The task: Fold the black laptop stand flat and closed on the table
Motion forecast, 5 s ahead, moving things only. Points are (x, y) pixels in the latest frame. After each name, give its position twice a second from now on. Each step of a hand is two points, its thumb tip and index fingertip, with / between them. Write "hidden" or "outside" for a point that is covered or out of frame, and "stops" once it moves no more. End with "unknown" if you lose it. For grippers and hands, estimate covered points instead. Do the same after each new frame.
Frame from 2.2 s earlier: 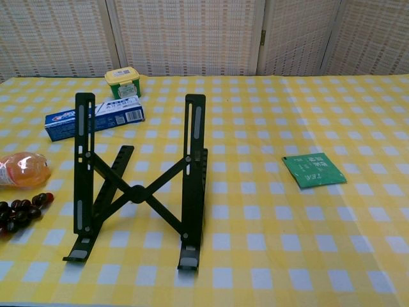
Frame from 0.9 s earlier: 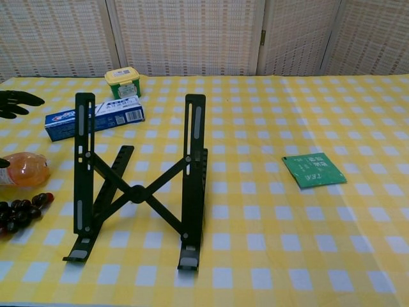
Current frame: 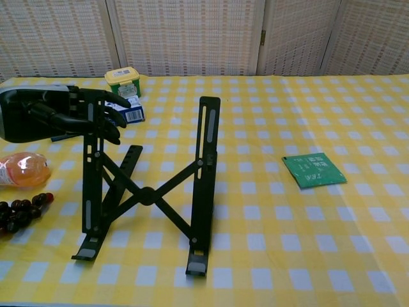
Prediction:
black laptop stand: (149, 187) (146, 190) (139, 193) (137, 195) (135, 197) (132, 205) (132, 205) (131, 206) (133, 206) stops
left robot hand: (101, 129)/(130, 106) (76, 132)/(106, 116) (32, 147)/(75, 153) (17, 158)/(67, 161) (16, 159)/(66, 162) (15, 158)/(66, 162) (18, 157)/(66, 161) (28, 166)/(85, 150) (48, 178)/(104, 142) (62, 189)/(109, 145) (49, 211)/(96, 166)
right robot hand: outside (395, 175)/(372, 94) (318, 182)/(267, 102) (229, 180)/(184, 116) (209, 185)/(169, 132) (212, 184)/(173, 150) (213, 200)/(175, 169) (215, 212)/(176, 179) (215, 223)/(177, 184) (214, 227)/(176, 181) (211, 207)/(158, 143)

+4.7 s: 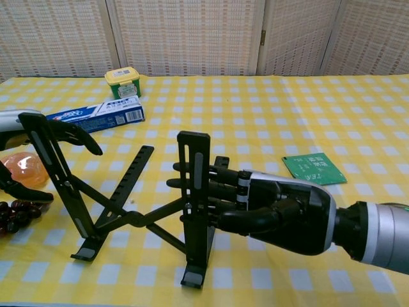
black laptop stand: (136, 205) (135, 207) (131, 211) (131, 212) (130, 213) (130, 214) (132, 215) (135, 214) (140, 210) (141, 208) (151, 200)
left robot hand: (52, 198)/(102, 154) (47, 219)/(92, 174) (59, 225)/(100, 182) (70, 230)/(107, 193) (70, 228)/(107, 195) (71, 228)/(107, 197) (73, 230)/(107, 203) (75, 229)/(107, 204) (71, 218)/(108, 182) (50, 199)/(90, 148) (46, 180)/(77, 127)
right robot hand: (215, 221)/(173, 166) (208, 198)/(148, 128) (204, 207)/(142, 134) (206, 208)/(147, 137) (207, 209)/(150, 139) (210, 209)/(153, 141) (210, 209)/(154, 142) (212, 210)/(156, 142) (211, 204)/(161, 137) (200, 176)/(170, 119) (211, 122)/(202, 81)

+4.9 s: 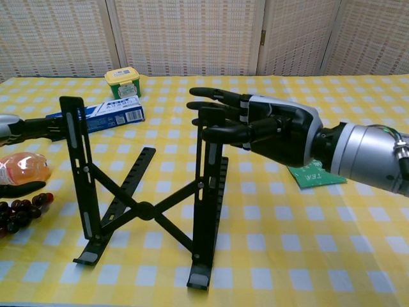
black laptop stand: (148, 198) (160, 211) (160, 212) (160, 212) (160, 212) (161, 212) (164, 213) (172, 214) (174, 212) stops
left robot hand: (45, 184)/(74, 130) (48, 164)/(89, 114) (81, 157)/(121, 113) (109, 168)/(153, 121) (117, 176)/(158, 129) (121, 180)/(161, 132) (125, 184)/(164, 135) (135, 186)/(171, 135) (151, 185)/(185, 132) (142, 171)/(172, 116) (119, 154)/(144, 98)
right robot hand: (202, 134)/(190, 91) (249, 74)/(250, 44) (268, 123)/(242, 46) (281, 193)/(240, 144) (261, 228)/(231, 199) (250, 233)/(220, 207) (237, 236)/(209, 212) (222, 230)/(195, 208) (208, 222)/(182, 200) (208, 226)/(162, 193) (214, 234)/(142, 193)

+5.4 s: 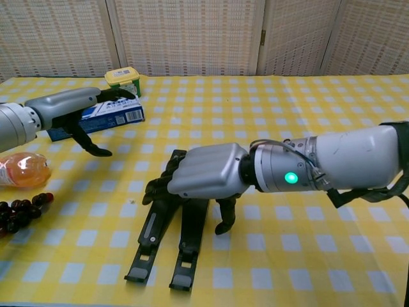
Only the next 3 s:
black laptop stand: (175, 214) (175, 214) (183, 211) (191, 202) stops
left robot hand: (112, 154)/(135, 98) (107, 153)/(129, 97) (104, 153)/(127, 95) (90, 145)/(112, 87) (47, 128)/(64, 68) (0, 112)/(7, 51) outside
right robot hand: (216, 232)/(143, 203) (208, 231)/(139, 204) (204, 222)/(166, 206) (221, 195)/(176, 164) (297, 150)/(251, 94) (408, 106)/(385, 43) outside

